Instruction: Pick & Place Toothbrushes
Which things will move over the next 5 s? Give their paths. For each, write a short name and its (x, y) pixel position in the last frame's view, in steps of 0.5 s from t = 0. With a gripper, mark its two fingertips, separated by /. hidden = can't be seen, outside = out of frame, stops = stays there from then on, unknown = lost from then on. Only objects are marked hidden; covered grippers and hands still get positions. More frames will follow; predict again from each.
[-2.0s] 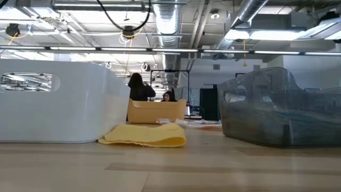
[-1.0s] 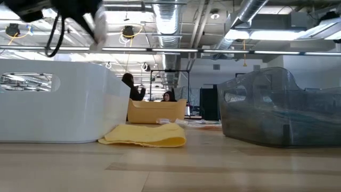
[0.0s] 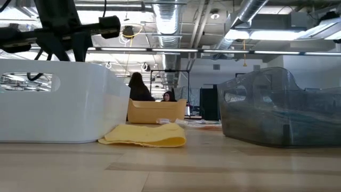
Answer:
plastic-wrapped orange and white toothbrush: (202, 126) (202, 126) (202, 126) (202, 126) (202, 126) (202, 126) (203, 126) (204, 125) (206, 125) (206, 92) hidden
robot's left gripper: (82, 82)/(83, 82) (64, 92)/(76, 90) (73, 87)/(93, 80) (121, 37)/(130, 26) (126, 11)/outside (128, 5)/outside (129, 2)/outside (130, 2)/outside (130, 3)/outside (130, 3)/outside outside
robot's right gripper: outside outside outside outside (211, 19)/(211, 34) (205, 75)/(207, 83) (198, 111)/(200, 111) (214, 133)/(215, 129) (217, 134)/(217, 133) (211, 101)/(212, 101) (185, 24)/(185, 24)

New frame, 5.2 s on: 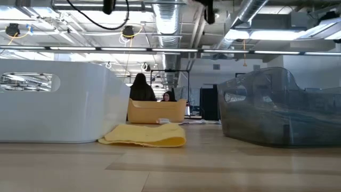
plastic-wrapped orange and white toothbrush: hidden hidden hidden hidden hidden hidden hidden hidden hidden (155, 1) (142, 2)
robot's left gripper: outside outside outside (177, 0)/outside outside (176, 4)/outside (176, 2)/outside outside outside (170, 5)/(170, 3) (143, 5)/(144, 4)
robot's right gripper: outside outside outside outside outside outside (170, 0)/(170, 1) outside outside/(170, 0) outside/(171, 1) outside/(178, 2)

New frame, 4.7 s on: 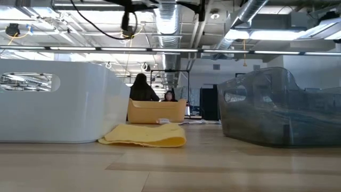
plastic-wrapped orange and white toothbrush: (155, 1) (133, 2) (122, 16) (93, 39) (60, 61) (45, 89) (37, 94) hidden hidden hidden hidden
robot's left gripper: (160, 6)/(160, 4) (135, 5)/(135, 4) (132, 23)/(134, 21) (113, 57)/(115, 56) (85, 81)/(87, 80) (68, 99)/(70, 99) (57, 103)/(66, 98) (83, 66)/(94, 56) (107, 41)/(115, 31) (118, 28)/(124, 20) (117, 20)/(122, 12)
robot's right gripper: outside/(175, 1) outside outside outside outside outside outside outside outside/(233, 1) (208, 37)/(215, 51) (202, 85)/(202, 89)

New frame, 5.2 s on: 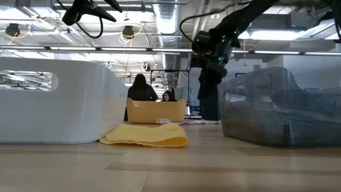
plastic-wrapped purple toothbrush: (186, 122) (186, 122) (186, 122) (186, 122) (185, 122) (185, 121) (182, 83) (180, 54) hidden hidden hidden
robot's left gripper: (117, 21)/(122, 13) (117, 21)/(122, 12) (117, 20)/(122, 12) (117, 20)/(122, 12) (118, 19)/(122, 11) (119, 18)/(123, 9) (122, 13)/(126, 4) (137, 2)/outside outside outside outside
robot's right gripper: (200, 97)/(198, 99) (198, 116)/(194, 112) (201, 119)/(198, 115) (200, 126)/(198, 124) (205, 125)/(203, 124) (208, 126)/(207, 126) (192, 89)/(192, 89) (172, 28)/(172, 29) outside outside outside

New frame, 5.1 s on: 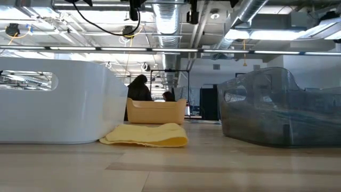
plastic-wrapped purple toothbrush: hidden hidden hidden hidden hidden hidden hidden hidden (262, 7) (301, 31) (337, 50)
robot's right gripper: outside outside outside outside outside outside outside outside outside (327, 25)/(328, 26) outside

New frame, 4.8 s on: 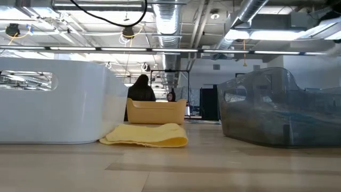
robot's right gripper: outside outside outside outside outside outside (260, 36)/(267, 47) (219, 72)/(226, 79) (205, 98)/(211, 102) (202, 116)/(207, 116) (208, 119)/(213, 119)

